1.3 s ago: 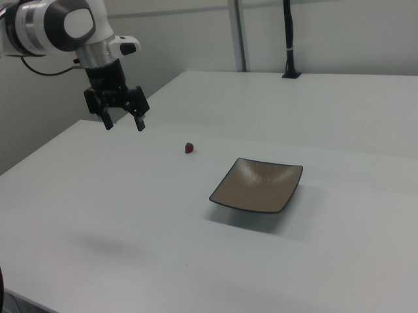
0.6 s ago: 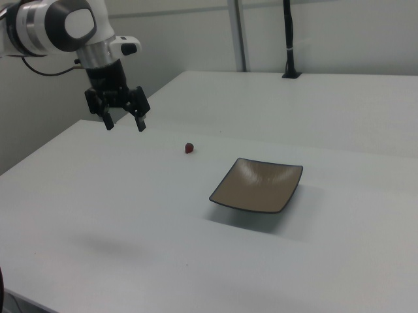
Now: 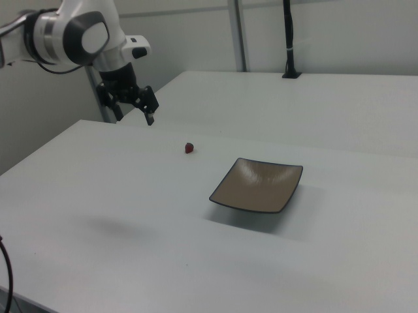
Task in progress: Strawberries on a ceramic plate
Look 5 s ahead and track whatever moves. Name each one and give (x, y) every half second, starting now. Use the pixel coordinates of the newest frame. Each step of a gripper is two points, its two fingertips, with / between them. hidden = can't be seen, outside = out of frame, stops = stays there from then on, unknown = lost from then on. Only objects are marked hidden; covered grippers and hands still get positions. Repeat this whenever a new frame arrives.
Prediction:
small red strawberry: (189, 148) (189, 148) (189, 148) (189, 148) (189, 148) (189, 148) (189, 148) (189, 148) (188, 140) (187, 132) (192, 121)
gripper: (151, 123)/(122, 120) (165, 118)/(138, 114) (174, 111)/(151, 106) (182, 120)/(160, 114) (190, 130)/(169, 125) (196, 143)/(175, 138) (198, 147)/(179, 143) (196, 149)/(183, 147) (193, 148)/(186, 147) (192, 135)/(185, 135) (195, 110)/(188, 109)

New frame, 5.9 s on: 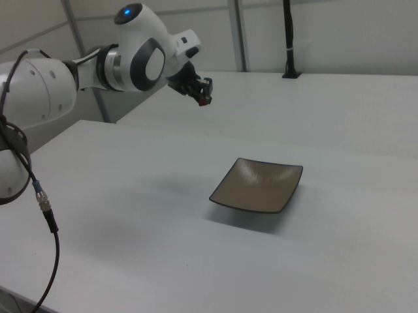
small red strawberry: (203, 100) (224, 124) (244, 148) (256, 168) (258, 182) (257, 190) (256, 192) stops
gripper: (210, 102)/(202, 101) (233, 124)/(223, 125) (255, 147)/(244, 148) (262, 168)/(251, 169) (266, 183)/(256, 185) (263, 190)/(253, 192) (269, 188)/(245, 192) (264, 167)/(233, 171) (209, 135)/(174, 132) (159, 125)/(127, 119) (147, 126)/(117, 123)

